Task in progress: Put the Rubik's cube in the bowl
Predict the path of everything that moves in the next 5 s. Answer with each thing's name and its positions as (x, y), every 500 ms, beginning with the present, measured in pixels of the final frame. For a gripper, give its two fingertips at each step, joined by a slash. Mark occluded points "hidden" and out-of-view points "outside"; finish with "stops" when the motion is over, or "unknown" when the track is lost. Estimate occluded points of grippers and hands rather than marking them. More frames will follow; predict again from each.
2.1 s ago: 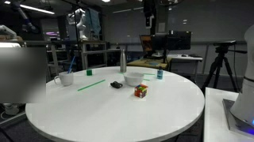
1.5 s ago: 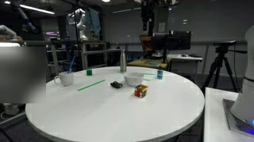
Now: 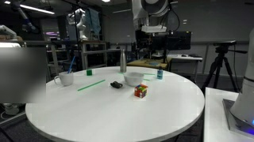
gripper: (148, 58)/(138, 61) (150, 69)/(139, 72) (142, 71)/(133, 74) (142, 75)/(134, 78) (143, 77)/(135, 80) (146, 80)/(137, 83) (147, 82)/(137, 86) (146, 85)/(136, 89) (143, 85)/(134, 89) stops

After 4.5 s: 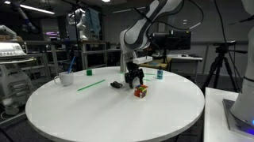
Rubik's cube: (140, 92) (140, 92) (140, 91) (139, 91) (139, 91) (139, 82) (139, 73) (138, 69) (136, 68) stops
gripper: (141, 85)/(133, 89) (141, 86)/(133, 90) (142, 87)/(134, 92) (143, 90)/(137, 93) (142, 90)/(136, 93) (141, 80)/(136, 83) (141, 71)/(136, 74) (140, 67)/(136, 70) (139, 64)/(134, 67) (136, 64)/(131, 67) (137, 67)/(132, 69)

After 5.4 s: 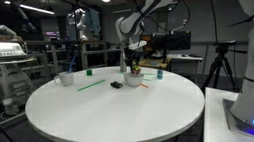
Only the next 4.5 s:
Rubik's cube: (136, 71) (136, 71) (136, 71) (135, 72) (134, 73) (134, 76) (134, 78) stops
gripper: (138, 68)/(133, 71) (139, 70)/(134, 73) (138, 69)/(134, 72) (137, 70)/(133, 72) (136, 72)/(131, 74) (135, 75)/(130, 77) (136, 75)/(130, 77) (137, 73)/(129, 77) (136, 68)/(128, 71) (135, 53)/(126, 55)

